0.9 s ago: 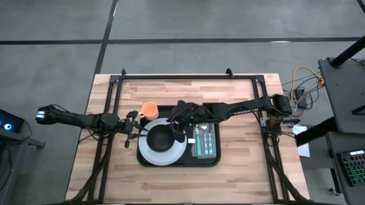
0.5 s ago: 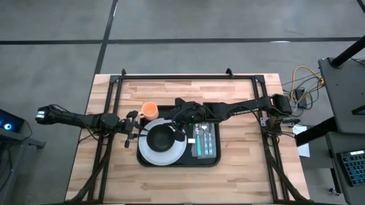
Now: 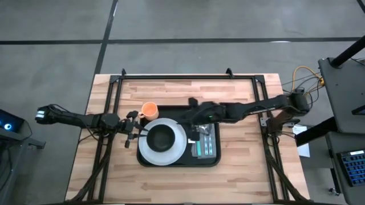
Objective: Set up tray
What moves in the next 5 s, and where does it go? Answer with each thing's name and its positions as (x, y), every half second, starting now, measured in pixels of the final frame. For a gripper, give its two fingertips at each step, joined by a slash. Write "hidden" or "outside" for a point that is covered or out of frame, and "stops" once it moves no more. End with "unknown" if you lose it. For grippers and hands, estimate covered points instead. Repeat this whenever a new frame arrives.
robot's right gripper: (177, 122)/(177, 119) (203, 114)/(203, 110) (214, 108)/(214, 105) (227, 110)/(227, 106) (243, 109)/(243, 106) (248, 109)/(248, 105) (247, 109)/(247, 107) (234, 111)/(235, 108) (231, 114)/(232, 112) stops

